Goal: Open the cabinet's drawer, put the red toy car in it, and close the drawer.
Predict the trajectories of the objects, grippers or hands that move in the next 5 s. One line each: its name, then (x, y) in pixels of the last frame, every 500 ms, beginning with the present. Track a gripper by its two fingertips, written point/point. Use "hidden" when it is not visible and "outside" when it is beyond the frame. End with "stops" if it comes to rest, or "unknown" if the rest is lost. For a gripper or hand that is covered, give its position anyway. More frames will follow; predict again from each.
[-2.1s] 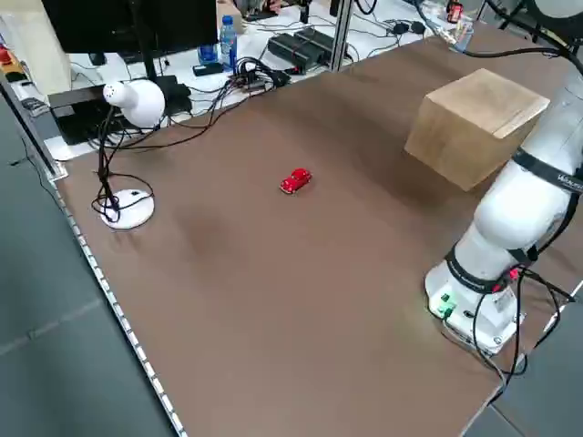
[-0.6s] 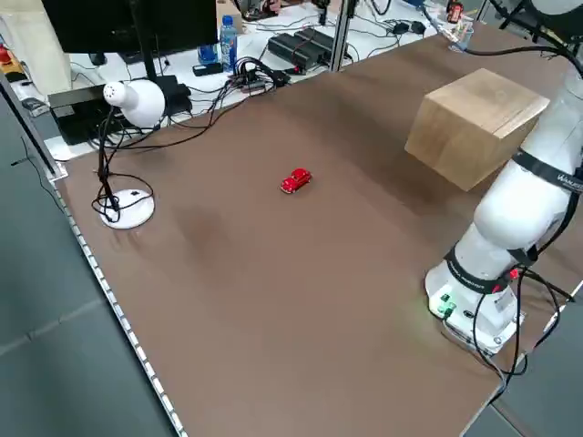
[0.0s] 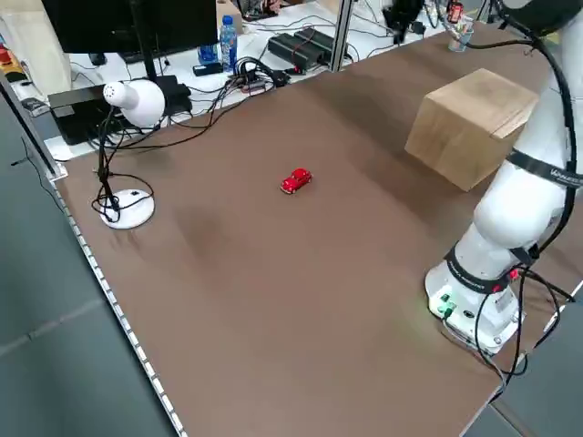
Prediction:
black robot gripper: (399, 44)/(394, 36) (418, 69)/(415, 60) (428, 82)/(425, 72) (431, 87)/(429, 77) (432, 90)/(434, 81) (433, 92)/(438, 85) stops

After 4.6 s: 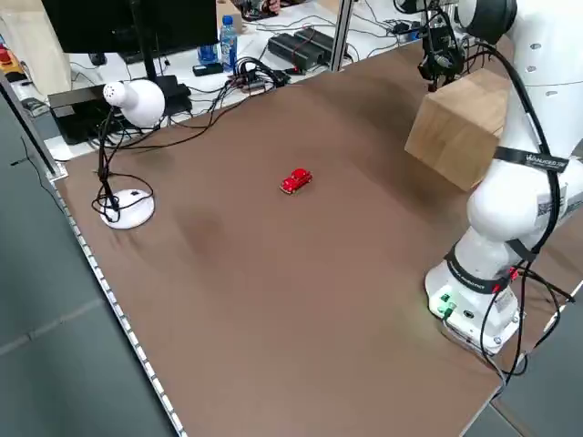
wooden cabinet drawer: hidden hidden hidden hidden hidden (453, 99) (448, 97) (445, 95) stops
black robot gripper: (433, 92)/(441, 86) (433, 92)/(441, 86) (433, 92)/(441, 86) (432, 92)/(439, 86) (432, 92)/(436, 85) (432, 92)/(434, 84) (432, 92)/(432, 84) stops

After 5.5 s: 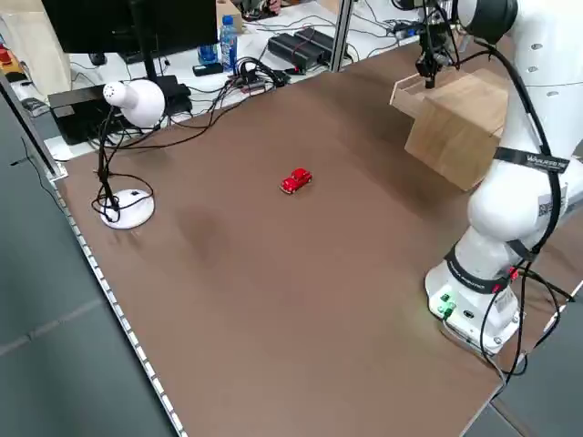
red toy car: (295, 180) (295, 180) (295, 180) (295, 180) (295, 180) (297, 173) (300, 161) (303, 149) (330, 127) (373, 98) (416, 70)
black robot gripper: (430, 88)/(426, 78) (377, 77)/(382, 67) (343, 92)/(346, 81) (322, 126)/(316, 112) (308, 157)/(296, 142) (306, 165)/(292, 150) (309, 158)/(296, 146) (311, 152)/(300, 141) (338, 132)/(327, 122) (381, 103)/(371, 94) (424, 74)/(414, 65)

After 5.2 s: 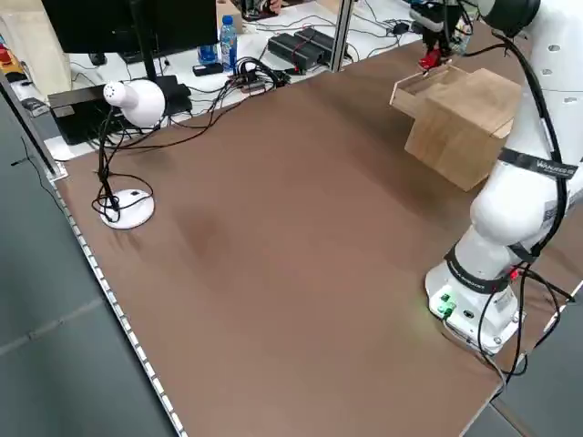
red toy car: (433, 58) (433, 66) (434, 75) (433, 80) (433, 85) (432, 88) (431, 92) stops
black robot gripper: (442, 62)/(431, 54) (441, 71)/(431, 62) (441, 79)/(431, 70) (441, 84)/(431, 75) (440, 88)/(430, 80) (438, 81)/(426, 71) (435, 65)/(421, 52) (435, 55)/(421, 42) (437, 55)/(430, 44) (439, 55)/(439, 46) (439, 58)/(443, 51)

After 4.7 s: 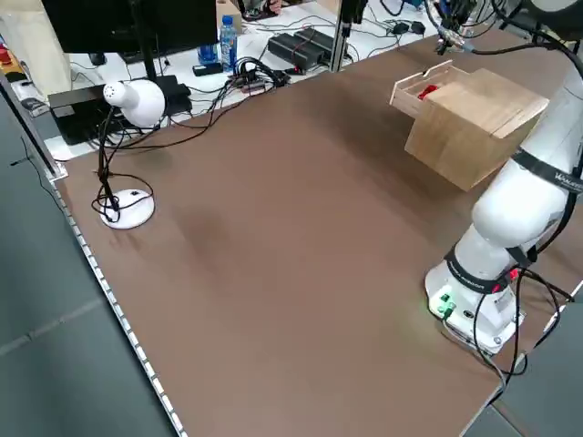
wooden cabinet drawer: (442, 94) (442, 94) (442, 94) (444, 94) (447, 95) (450, 96) (453, 98) (456, 100) (459, 102) hidden hidden
black robot gripper: (440, 55)/(443, 47) (438, 60)/(444, 53) (440, 63)/(446, 57) (443, 64)/(448, 60) (447, 65)/(451, 61) (450, 66)/(454, 63) (453, 68)/(456, 64) (455, 70)/(459, 66) (457, 72)/(461, 68) (463, 73)/(467, 70) (469, 75)/(474, 72)

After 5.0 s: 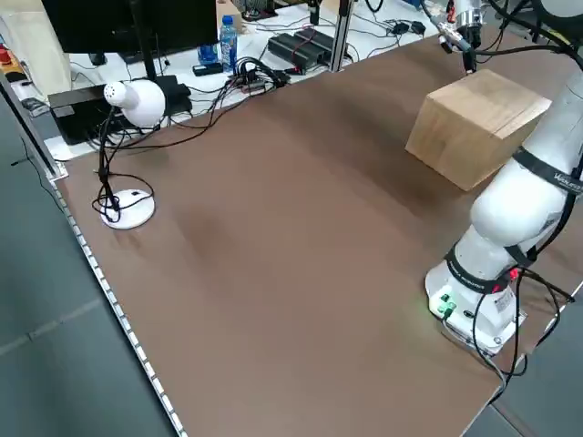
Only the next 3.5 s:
black robot gripper: (469, 75)/(474, 72) (465, 58)/(468, 54) (460, 41)/(463, 36) outside outside outside outside outside

